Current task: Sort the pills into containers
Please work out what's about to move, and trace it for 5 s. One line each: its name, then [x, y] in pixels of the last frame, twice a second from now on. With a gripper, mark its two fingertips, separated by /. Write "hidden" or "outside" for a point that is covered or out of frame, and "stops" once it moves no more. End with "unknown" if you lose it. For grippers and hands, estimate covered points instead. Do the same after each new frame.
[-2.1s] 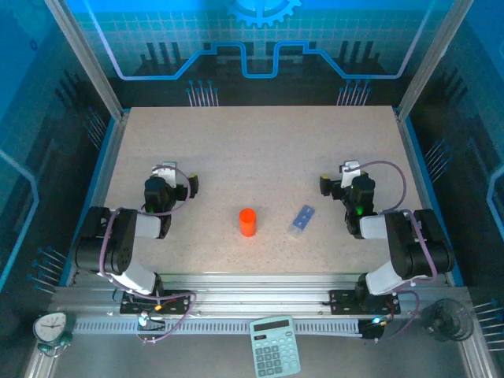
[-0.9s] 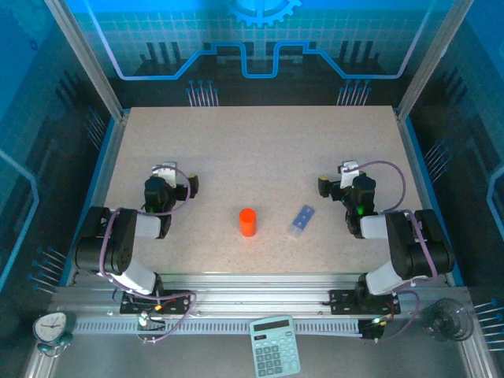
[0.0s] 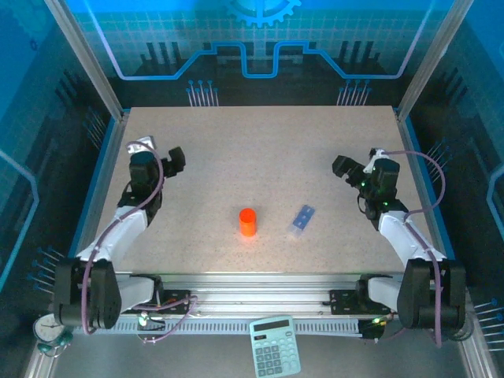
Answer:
orange pill bottle: [247, 222] [247, 222] [247, 222] [249, 220] [253, 216] [258, 209] [269, 192] [281, 174] stops
robot's left gripper: [148, 159]/[175, 151] [170, 175]/[195, 165] [181, 183]/[206, 175] [177, 186]/[202, 176] [175, 181]/[200, 172] [174, 181]/[199, 171] [173, 181]/[198, 170] [173, 181]/[198, 172] [175, 182]/[200, 172] [178, 183]/[203, 173] [180, 186]/[204, 176]
robot's right gripper: [339, 159]/[360, 170] [307, 193]/[326, 202] [282, 225]/[305, 220] [251, 243]/[272, 227] [246, 235]/[267, 219] [253, 216]/[276, 202] [269, 190]/[292, 181] [274, 183]/[297, 176] [283, 176]/[309, 171] [298, 211]/[324, 213] [292, 214]/[316, 219]

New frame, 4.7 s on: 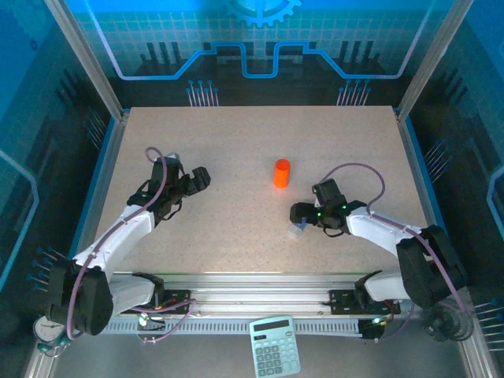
blue translucent pill organizer: [302, 220] [298, 220] [288, 220] [288, 220] [288, 220] [288, 220] [287, 220] [278, 210] [265, 196] [262, 193] [262, 193]
robot's left gripper: [179, 186]/[203, 176] [180, 187]/[204, 176] [181, 190]/[205, 179] [185, 191]/[207, 178] [190, 192]/[210, 178] [192, 193]/[212, 179] [192, 193]/[212, 180] [201, 186]/[219, 173] [228, 185]/[242, 173] [243, 190]/[257, 179] [247, 190]/[261, 180]
robot's right gripper: [295, 215]/[320, 218] [284, 210]/[308, 214] [267, 207]/[291, 206] [282, 216]/[305, 209] [279, 223]/[297, 215] [280, 227]/[295, 220] [284, 225]/[293, 220] [274, 216]/[283, 212] [261, 202]/[269, 199] [257, 198]/[265, 196] [256, 199]/[264, 197]

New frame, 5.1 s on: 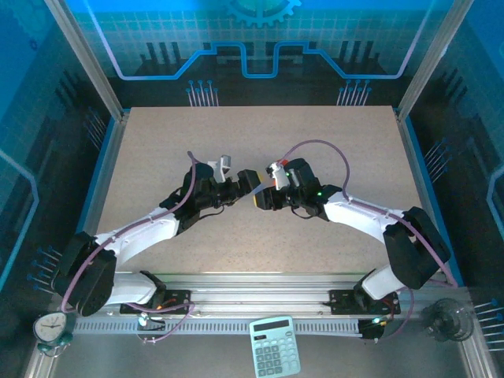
robot's left gripper: [247, 190]/[261, 180] [250, 186]/[263, 176] [250, 184]/[264, 174] [246, 183]/[261, 172] [248, 185]/[263, 174] [251, 185]/[266, 175] [252, 182]/[268, 172] [243, 188]/[260, 177] stops

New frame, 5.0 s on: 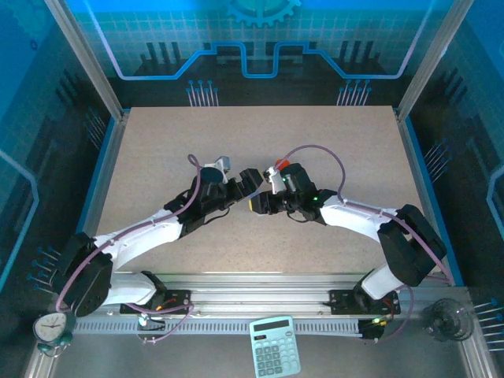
blue translucent pill organizer: [257, 198] [255, 199] [255, 199] [254, 200] [254, 200] [252, 201] [254, 200] [261, 206] [258, 217] stops
robot's left gripper: [243, 189]/[260, 177] [246, 188]/[263, 176] [248, 186]/[265, 175] [242, 189]/[259, 177] [242, 189]/[260, 176] [248, 186]/[264, 173] [231, 175]/[246, 162] [209, 186]/[226, 172] [210, 190]/[228, 175] [217, 193]/[234, 179] [221, 187]/[240, 176]
robot's right gripper: [251, 204]/[258, 202] [250, 205]/[257, 203] [248, 206]/[255, 204] [248, 206]/[255, 205] [248, 206]/[255, 204] [247, 207]/[254, 205] [250, 206]/[257, 204] [259, 212]/[267, 208] [257, 225]/[267, 216] [267, 229]/[284, 216] [287, 216]/[307, 208]

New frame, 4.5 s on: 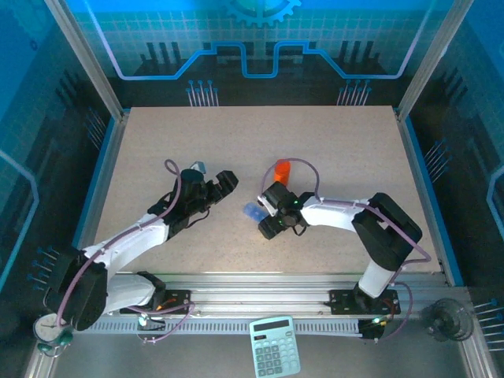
robot's left gripper: [217, 193]/[234, 179] [221, 187]/[240, 176] [217, 196]/[241, 190] [220, 204]/[245, 204] [223, 212]/[248, 217] [220, 216]/[246, 222] [224, 205]/[249, 212] [219, 194]/[245, 198] [222, 194]/[247, 198] [225, 182]/[251, 183] [223, 205]/[247, 205]
robot's right gripper: [266, 229]/[283, 216] [287, 216]/[307, 208] [275, 206]/[296, 201] [271, 210]/[292, 205] [270, 209]/[291, 205] [269, 209]/[290, 205] [268, 209]/[288, 205] [267, 209]/[287, 205] [268, 209]/[288, 205] [273, 191]/[299, 186] [293, 190]/[320, 187]

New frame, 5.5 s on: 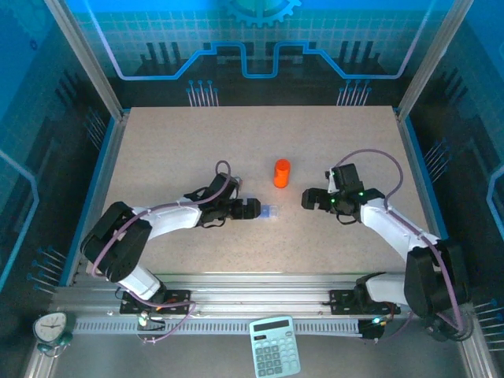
blue translucent pill organizer: [261, 210] [264, 210] [277, 211] stops
robot's left gripper: [233, 211]/[256, 210] [246, 211]/[270, 211] [257, 212]/[281, 214] [252, 202]/[277, 202] [225, 167]/[252, 161] [200, 144]/[224, 132] [206, 129]/[230, 120] [217, 129]/[239, 120] [225, 131]/[246, 122] [224, 136]/[245, 127] [221, 136]/[242, 127]
robot's right gripper: [306, 200]/[331, 204] [305, 198]/[328, 203] [305, 198]/[328, 203] [306, 198]/[329, 204] [307, 184]/[331, 190] [282, 161]/[309, 161] [275, 168]/[298, 164] [273, 170]/[289, 166] [273, 169]/[289, 165] [272, 174]/[289, 169] [274, 178]/[290, 174]

